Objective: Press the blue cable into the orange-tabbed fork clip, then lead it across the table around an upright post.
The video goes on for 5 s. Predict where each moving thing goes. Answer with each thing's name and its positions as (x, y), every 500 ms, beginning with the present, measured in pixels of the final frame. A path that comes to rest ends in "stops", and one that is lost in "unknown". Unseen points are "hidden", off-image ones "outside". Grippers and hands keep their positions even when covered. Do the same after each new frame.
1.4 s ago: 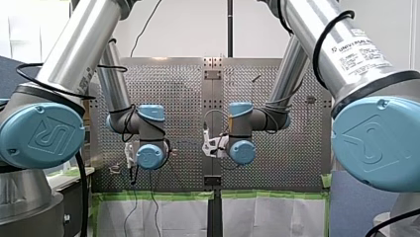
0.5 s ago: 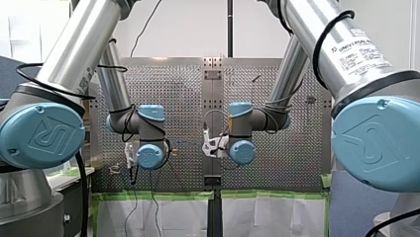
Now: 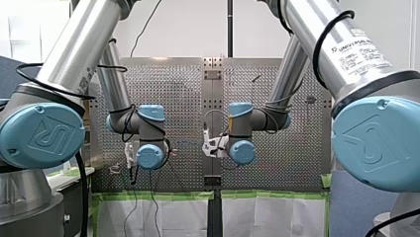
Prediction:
robot's left gripper: (165, 145) (165, 145) (165, 145) (165, 145) (162, 152) (159, 156) (165, 146) (160, 151) (154, 158) (147, 164) (149, 160)
robot's right gripper: (225, 140) (225, 140) (225, 140) (225, 159) (225, 161) (225, 161) (220, 152) (217, 158) (220, 167) (218, 180) (217, 174)

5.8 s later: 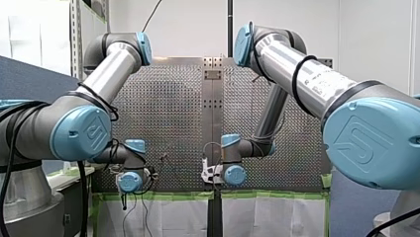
robot's left gripper: (152, 172) (151, 167) (150, 159) (150, 160) (152, 166) (150, 166) (151, 164) (150, 160) (150, 158) stops
robot's right gripper: (221, 170) (220, 169) (219, 169) (220, 169) (220, 169) (221, 168) (221, 165) (226, 162) (230, 159) (232, 154) (234, 154)

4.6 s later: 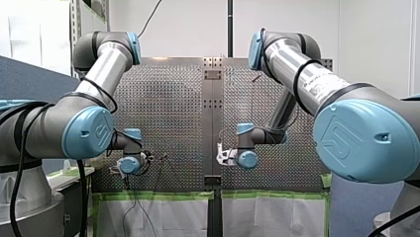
robot's left gripper: (148, 156) (147, 158) (147, 164) (148, 177) (147, 170) (147, 160) (148, 158) (154, 156) (155, 158) (157, 161) (157, 161)

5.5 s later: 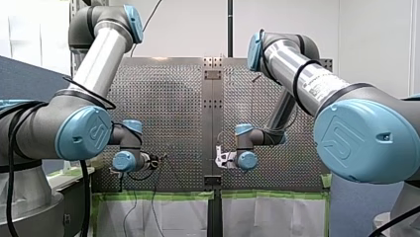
robot's left gripper: (156, 162) (152, 165) (152, 165) (164, 165) (177, 159) (185, 155) (177, 152) (172, 159) (169, 157) (172, 155) (172, 154)

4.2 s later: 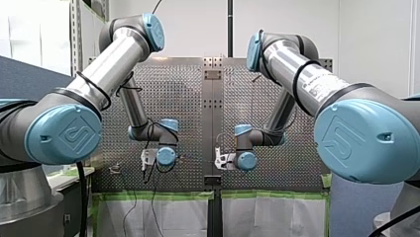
blue cable: (157, 179) (157, 179) (157, 179) (157, 179) (157, 179) (157, 179) (157, 179) (158, 175) (159, 170) (162, 162) (163, 156)
robot's left gripper: (171, 156) (171, 154) (174, 155) (174, 154) (177, 154) (177, 154) (180, 154) (182, 142) (187, 125) (189, 105) (191, 87)
robot's right gripper: (231, 160) (231, 160) (231, 160) (231, 160) (231, 160) (231, 160) (233, 159) (232, 144) (229, 123) (227, 103) (228, 78)

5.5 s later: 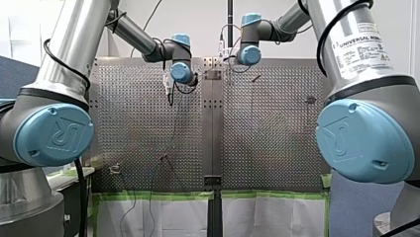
robot's left gripper: (194, 80) (199, 69) (206, 68) (216, 65) (219, 62) (228, 72) (232, 77) (234, 88) (233, 92) stops
robot's right gripper: (235, 56) (248, 56) (259, 58) (269, 59) (281, 60) (285, 64) (287, 72) (287, 87) (286, 101) stops

